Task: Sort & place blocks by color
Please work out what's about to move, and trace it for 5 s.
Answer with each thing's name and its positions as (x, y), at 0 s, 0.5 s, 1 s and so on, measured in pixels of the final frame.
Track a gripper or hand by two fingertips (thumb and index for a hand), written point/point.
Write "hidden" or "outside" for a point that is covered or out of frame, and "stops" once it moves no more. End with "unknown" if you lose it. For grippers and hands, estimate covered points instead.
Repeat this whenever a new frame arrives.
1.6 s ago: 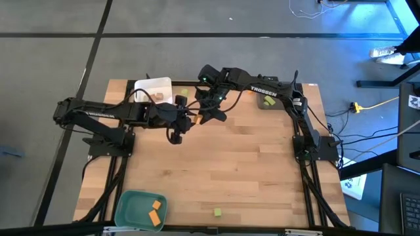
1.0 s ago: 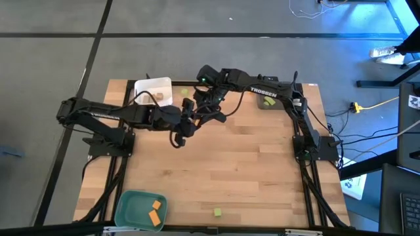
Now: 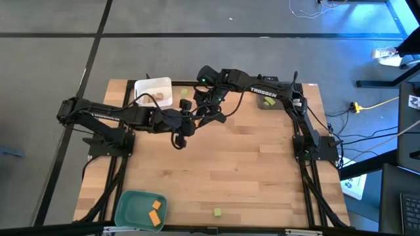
hand on the right: outside outside outside outside outside outside (249, 230)/(253, 221) (239, 217)/(235, 205) (231, 200)/(226, 193) stops
robot's left gripper: (201, 119)/(200, 124) (179, 136)/(180, 142) (150, 173)/(152, 177) (135, 209)/(138, 212) (134, 211)/(139, 217) (148, 199)/(153, 204) (162, 162)/(167, 166) (165, 132)/(170, 136) (168, 118)/(174, 122) stops
robot's right gripper: (199, 127)/(195, 122) (201, 116)/(197, 110) (206, 121)/(200, 114) (207, 125)/(200, 119) (207, 125)/(200, 119) (207, 111)/(206, 103) (225, 82)/(229, 74) (223, 86)/(220, 78) (222, 87)/(217, 80) (221, 92)/(216, 87) (217, 96)/(212, 91)

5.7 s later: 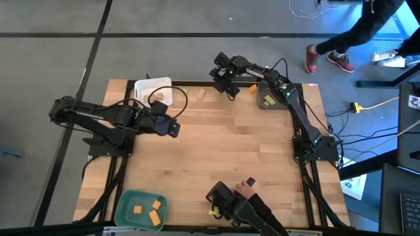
pale wooden block: (219, 92) (219, 92) (218, 92) (213, 88) (190, 85) (171, 86) (169, 84) hidden hidden hidden hidden
hand on the right: (235, 195)/(231, 188) (235, 197)/(231, 190) (236, 197)/(233, 190) (232, 203)/(228, 196) (209, 218)/(204, 210) (186, 230)/(182, 222) (185, 230)/(181, 222) (184, 233)/(184, 228) (183, 235)/(185, 231) outside outside
robot's left gripper: (171, 116)/(177, 120) (173, 116)/(179, 120) (173, 116)/(179, 120) (173, 116)/(179, 120) (170, 107)/(176, 111) (161, 97)/(167, 100) (161, 97)/(167, 103) (159, 90)/(164, 98) (162, 93)/(165, 100) stops
robot's right gripper: (220, 93)/(215, 88) (218, 96)/(213, 92) (218, 95)/(215, 91) (214, 91)/(212, 87) (190, 89)/(189, 84) (170, 87)/(171, 82) (170, 86)/(170, 81) (166, 91)/(166, 86) (162, 100)/(161, 94) (161, 100)/(160, 95) (160, 103)/(159, 97)

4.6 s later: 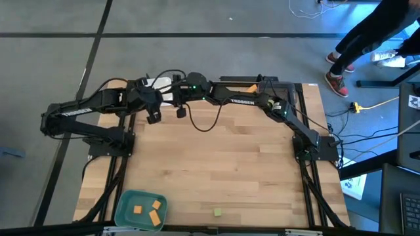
hand on the right: outside outside outside outside (187, 235)/(197, 231) (211, 235)/(217, 230) (231, 235)/(234, 229) outside outside outside outside
robot's left gripper: (159, 93)/(162, 100) (160, 94)/(162, 102) (161, 95)/(163, 103) (163, 97)/(164, 102) (158, 93)/(160, 98) (146, 83)/(150, 85) (148, 90)/(152, 91) (149, 89)/(155, 91) (158, 92)/(164, 96) (165, 106)/(169, 111) (165, 105)/(169, 111)
robot's right gripper: (160, 101)/(160, 95) (160, 103)/(159, 97) (159, 102)/(159, 96) (160, 100)/(160, 94) (166, 88)/(167, 80) (193, 74)/(195, 66) (205, 76)/(207, 69) (209, 81)/(211, 74) (237, 89)/(237, 81) (238, 105)/(237, 98) (228, 102)/(229, 96)

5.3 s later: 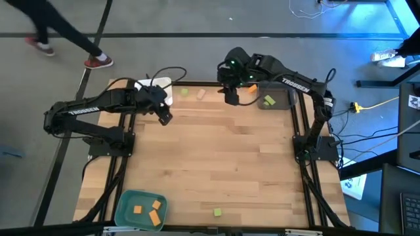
orange cube: (138, 210) (138, 210) (138, 210) (136, 208) (133, 205) stops
robot's left gripper: (165, 101)/(170, 107) (177, 87)/(182, 90) (191, 88)/(196, 90) (186, 88)/(191, 90) (187, 90)/(192, 92) (185, 92)/(191, 94) (181, 90)/(187, 91) (182, 91)/(188, 93) (185, 93)/(191, 95) (182, 90)/(188, 92) (185, 88)/(190, 91)
robot's right gripper: (218, 92)/(218, 85) (214, 77)/(215, 70) (220, 70)/(222, 64) stops

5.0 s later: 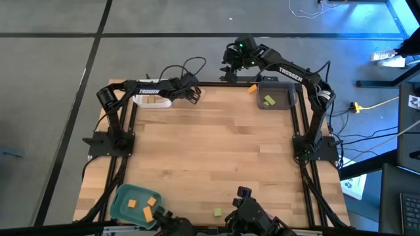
hand on the left: outside outside (150, 222)/(154, 211) (154, 218)/(159, 208) (159, 213)/(161, 204) (162, 208)/(160, 202) (164, 208)/(162, 202) (169, 210)/(165, 203) (168, 209)/(164, 203) (170, 212)/(167, 205) (173, 224)/(171, 218)
robot's left gripper: (185, 88)/(190, 91) (185, 86)/(190, 89) (187, 88)/(190, 93) (188, 89)/(187, 95) (187, 90)/(186, 96) (186, 88)/(185, 94) (186, 88)/(184, 94) (188, 90)/(186, 96) (186, 89)/(183, 94) (188, 92)/(185, 97) (191, 102)/(188, 107)

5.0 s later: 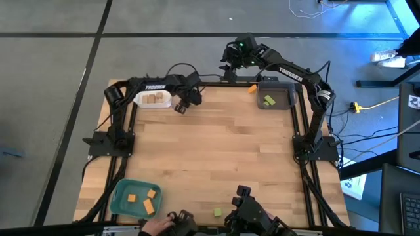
hand on the right: (264, 220)/(264, 210) (264, 220)/(265, 210) (273, 225)/(274, 216) outside outside outside outside outside outside outside outside
hand on the left: (173, 224)/(171, 218) (178, 234)/(176, 227) (175, 233)/(171, 225) outside outside outside outside outside outside outside outside
robot's left gripper: (191, 102)/(188, 107) (196, 109)/(194, 115) (193, 99)/(193, 106) (187, 110)/(190, 114) (185, 105)/(188, 110) (185, 106)/(189, 110) (187, 106)/(191, 112) (186, 106)/(191, 114) (186, 111)/(190, 119) (186, 112)/(189, 117) (191, 114)/(192, 117)
robot's right gripper: (219, 67)/(221, 61) (220, 69)/(222, 62) (230, 82)/(229, 76) (238, 95)/(236, 89) stops

